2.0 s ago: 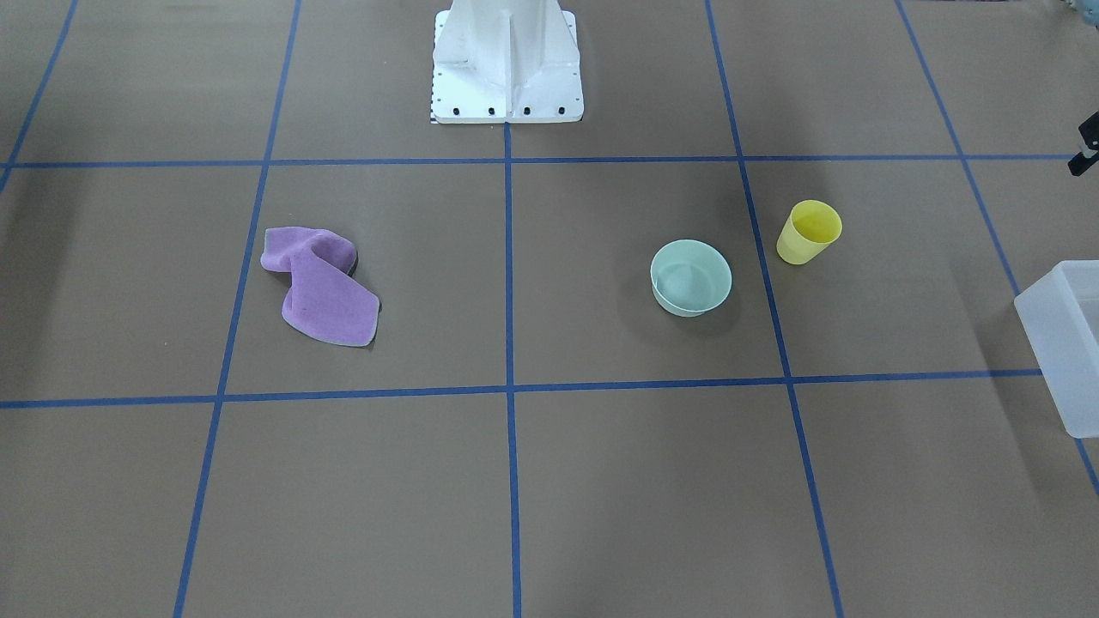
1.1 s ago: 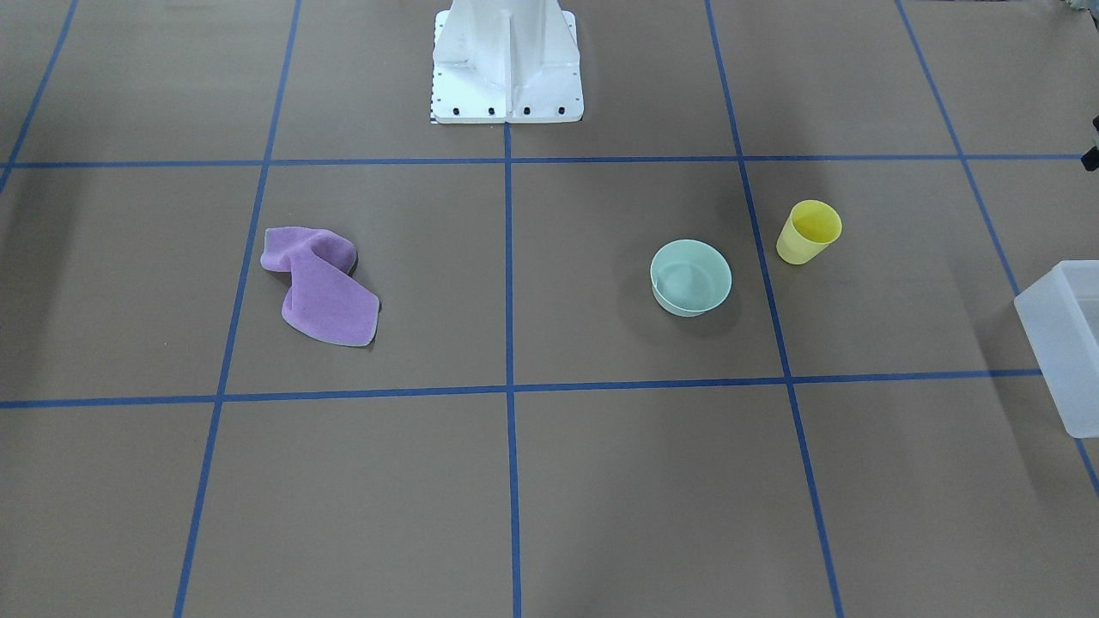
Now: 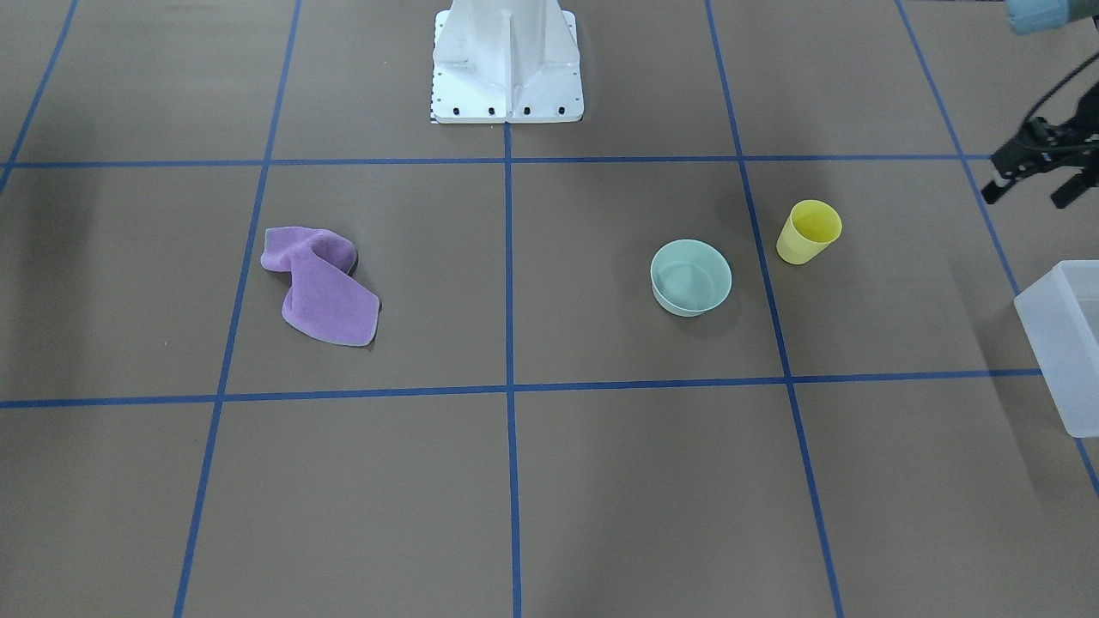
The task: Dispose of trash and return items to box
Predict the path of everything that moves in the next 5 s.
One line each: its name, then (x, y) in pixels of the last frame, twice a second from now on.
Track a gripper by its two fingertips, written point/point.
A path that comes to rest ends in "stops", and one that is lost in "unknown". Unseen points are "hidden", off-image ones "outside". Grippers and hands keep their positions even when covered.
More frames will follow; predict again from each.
mint green bowl: (690, 278) (690, 278) (690, 278) (690, 278) (686, 279) (683, 281) (722, 288) (867, 310) (1012, 332) (1096, 345) hidden
robot's left gripper: (1051, 205)/(986, 200) (886, 208)/(822, 203) (812, 217)/(751, 212) (766, 255)/(707, 255) (762, 283)/(708, 284) (733, 295)/(706, 295) (736, 275)/(734, 275) (919, 298)/(918, 297) outside outside outside
robot's right gripper: outside outside outside outside outside outside outside (8, 230)/outside (185, 222)/(114, 240) (280, 220)/(212, 238) (308, 225)/(244, 242)

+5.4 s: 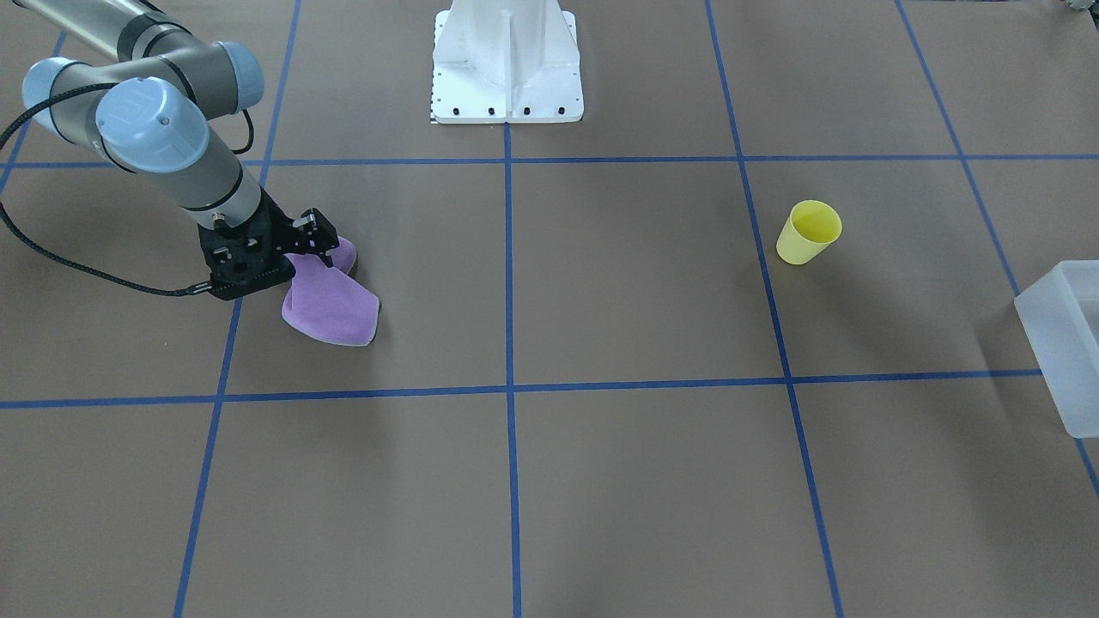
yellow cup: (809, 232) (809, 232) (809, 232) (809, 232) (809, 232) (809, 232) (809, 232) (809, 232) (809, 232) (807, 230) (889, 245)
robot's left gripper: outside outside outside (1093, 305)/(1043, 299) (992, 277)/(943, 273) (971, 271)/(922, 267) (895, 256)/(846, 247) (877, 241)/(831, 231) (861, 236)/(821, 227) (831, 232)/(829, 232) (868, 231)/(867, 230)
robot's right gripper: (329, 265)/(271, 284) (323, 274)/(289, 284) (280, 247)/(278, 247) (85, 189)/(84, 189) outside outside outside outside outside outside outside

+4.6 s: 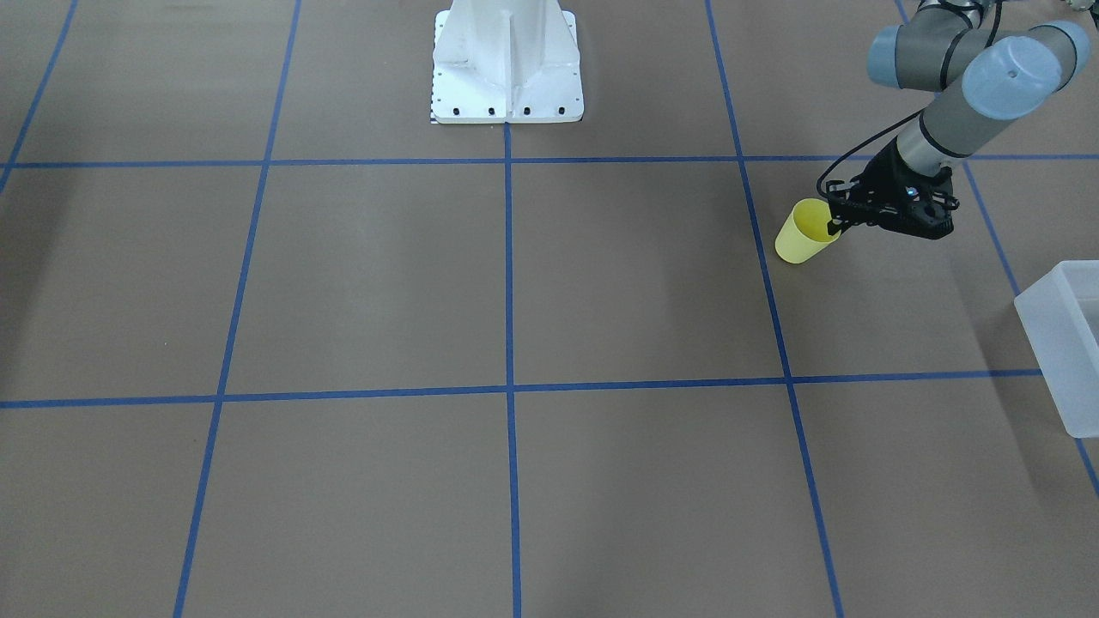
yellow cup: (807, 230) (902, 247) (970, 259) hidden hidden hidden (1085, 338) stops
robot's left gripper: (830, 231)/(829, 231) (885, 234)/(884, 233) (1076, 286)/(1074, 285) outside outside outside outside outside outside/(1046, 261) (1070, 233)/(1000, 222) (1072, 220)/(1002, 208)
robot's right gripper: outside outside (27, 246)/outside (79, 247)/(7, 263) (100, 247)/(28, 263) (104, 247)/(32, 262) (106, 246)/(34, 262) (108, 245)/(36, 259) (86, 246)/(13, 259) outside outside

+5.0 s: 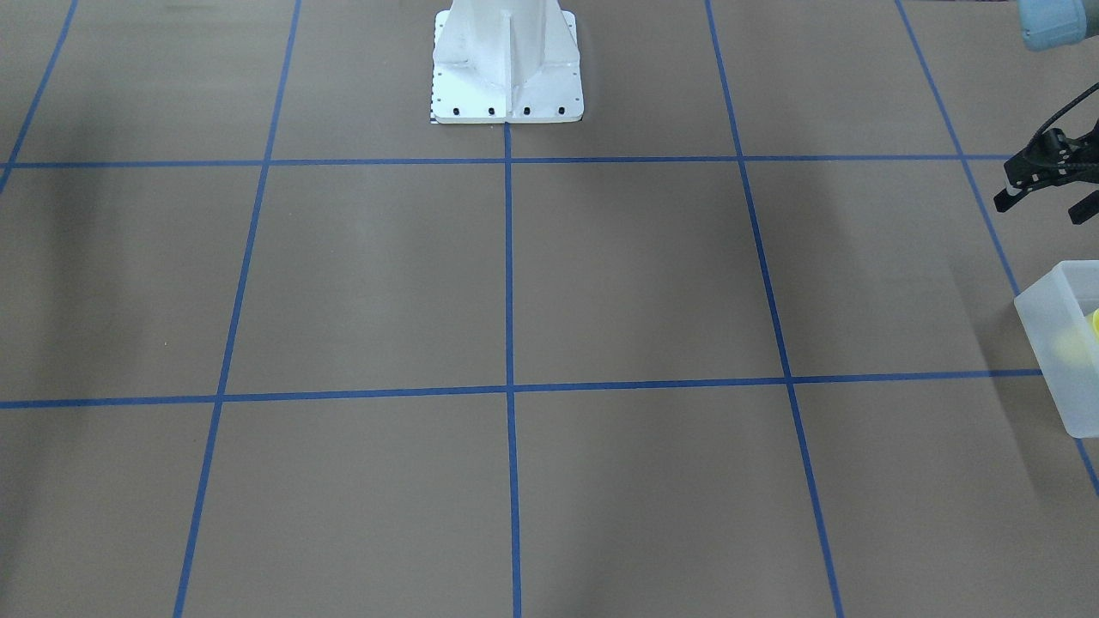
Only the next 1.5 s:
robot's left gripper: (1072, 220)/(1002, 208) outside/(1028, 205) outside/(1030, 200) (1097, 209)/(1028, 191)

